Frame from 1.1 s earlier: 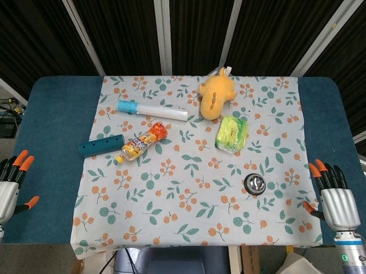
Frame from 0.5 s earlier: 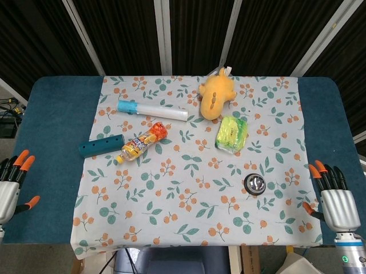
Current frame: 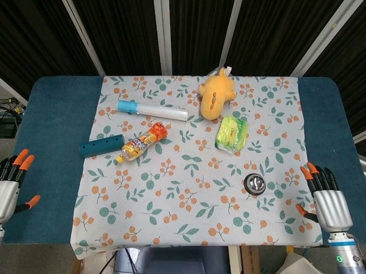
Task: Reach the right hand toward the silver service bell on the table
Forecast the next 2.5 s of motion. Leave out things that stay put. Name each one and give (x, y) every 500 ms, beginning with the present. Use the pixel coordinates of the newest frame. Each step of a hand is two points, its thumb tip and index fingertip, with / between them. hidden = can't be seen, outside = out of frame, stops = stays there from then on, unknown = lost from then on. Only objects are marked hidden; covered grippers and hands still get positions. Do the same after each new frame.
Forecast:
right robot hand: (297, 205)/(301, 167) (282, 199)/(274, 174) (271, 200)/(262, 178) (269, 200)/(259, 177) (271, 198)/(262, 175) (273, 192)/(265, 169)

